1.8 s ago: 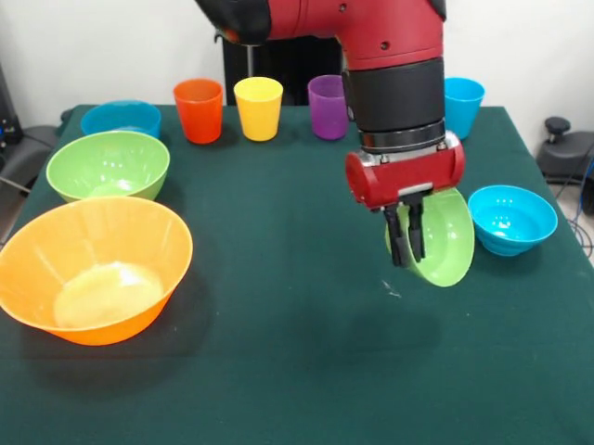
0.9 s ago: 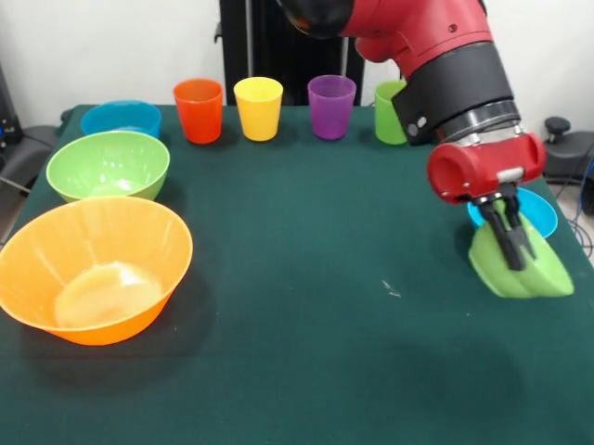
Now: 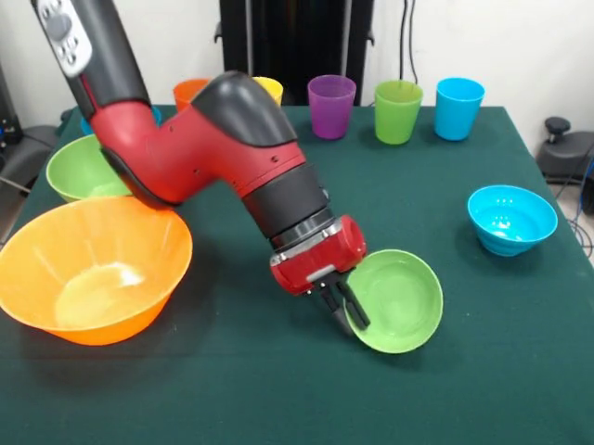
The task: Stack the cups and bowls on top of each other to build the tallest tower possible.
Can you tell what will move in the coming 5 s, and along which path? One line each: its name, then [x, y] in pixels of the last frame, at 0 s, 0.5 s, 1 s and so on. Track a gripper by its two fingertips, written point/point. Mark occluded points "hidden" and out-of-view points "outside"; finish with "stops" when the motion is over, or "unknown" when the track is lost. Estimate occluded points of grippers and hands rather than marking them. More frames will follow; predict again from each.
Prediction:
small green bowl: [394, 301] [470, 288] [544, 261] [525, 249] [499, 233] [472, 222] [425, 220] [371, 225] [320, 234] stops
large orange bowl: [95, 270] [90, 272] [79, 279] stops
gripper: [462, 307]/[462, 307] [363, 330]/[363, 330] [447, 322]/[447, 322] [563, 283]/[563, 283] [535, 271]/[535, 271] [489, 252]/[489, 252] [453, 245]/[453, 245] [413, 239]/[413, 239] [353, 231]/[353, 231] [344, 224]/[309, 225] [330, 224]/[293, 224]

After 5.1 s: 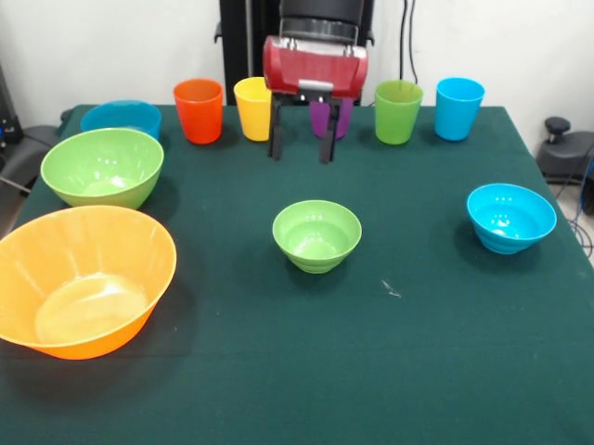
gripper: [322, 161]/[284, 158] [317, 151]/[280, 147] [353, 152]/[320, 151] [371, 140]/[339, 140] [364, 112]/[331, 110] [360, 77]/[329, 75] [375, 82]/[345, 80] [372, 99]/[344, 98] [365, 103]/[338, 103] [360, 101]/[331, 100] [342, 62]/[313, 59]

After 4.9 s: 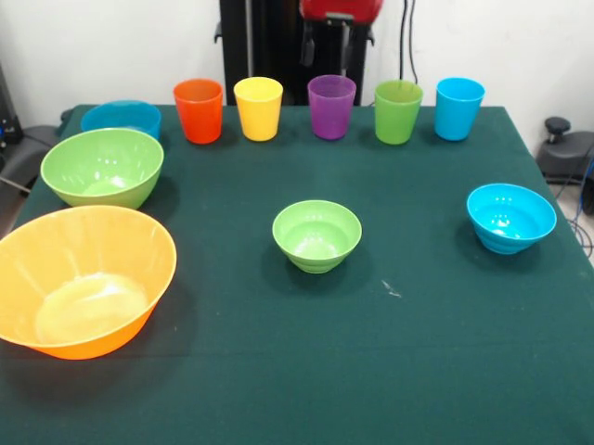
gripper: [346, 72]/[316, 70] [344, 56]/[316, 54] [356, 69]/[328, 69] [356, 77]/[329, 76] [347, 76]/[321, 76] [350, 76]/[325, 76] [348, 83]/[323, 83] [345, 85]/[321, 85] stops

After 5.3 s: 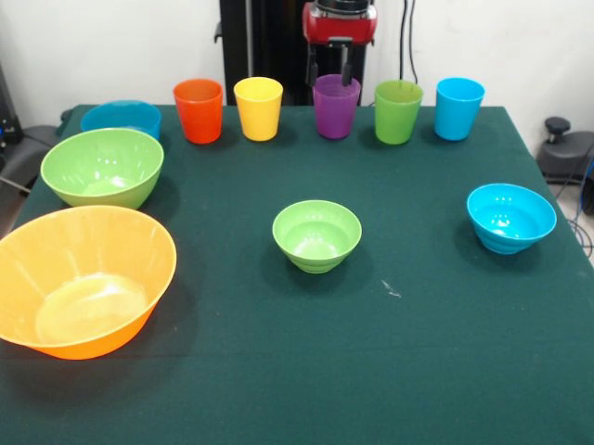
gripper: [345, 86]/[319, 85] [344, 88]/[318, 87] [342, 95]/[315, 95] [339, 99]/[313, 98] [338, 102]/[312, 102] [334, 103]/[308, 103] [323, 102]/[296, 101] [320, 101]/[293, 100] [328, 97]/[300, 97] [332, 85]/[304, 84] [335, 67]/[308, 67]

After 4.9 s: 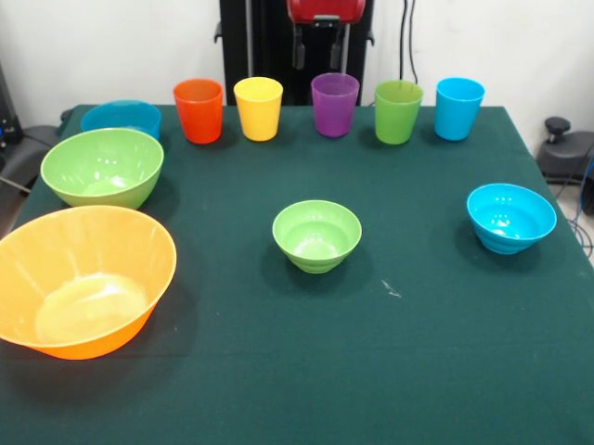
gripper: [334, 68]/[307, 68] [342, 65]/[317, 66] [352, 70]/[329, 72] [341, 71]/[318, 73] [323, 73]/[298, 74] [333, 72]/[309, 74] [336, 72]/[312, 73] [329, 72]/[306, 73] [328, 73]/[305, 74] [319, 75]/[295, 75] [317, 78]/[292, 77]

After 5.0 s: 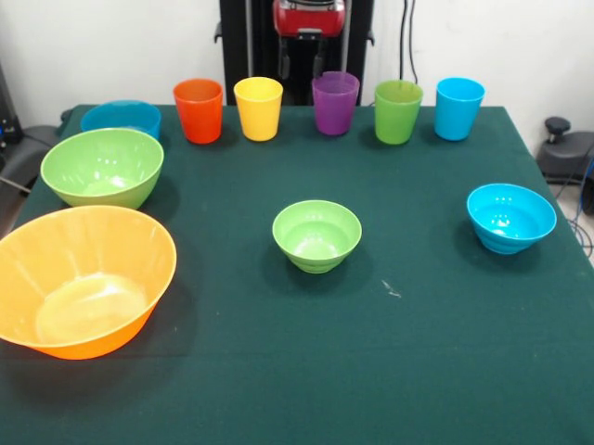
purple cup: [335, 103] [335, 103] [335, 103] [335, 103] [335, 103] [335, 103] [334, 102] [332, 103] [335, 98] [339, 81] [342, 70]
gripper: [317, 78]/[292, 77] [327, 80]/[302, 80] [334, 79]/[310, 79] [331, 87]/[307, 87] [327, 96]/[303, 96] [324, 102]/[302, 102] [314, 103]/[314, 103] [314, 104]/[313, 104] [317, 99]/[317, 99] [319, 81]/[319, 81] [329, 68]/[329, 68]

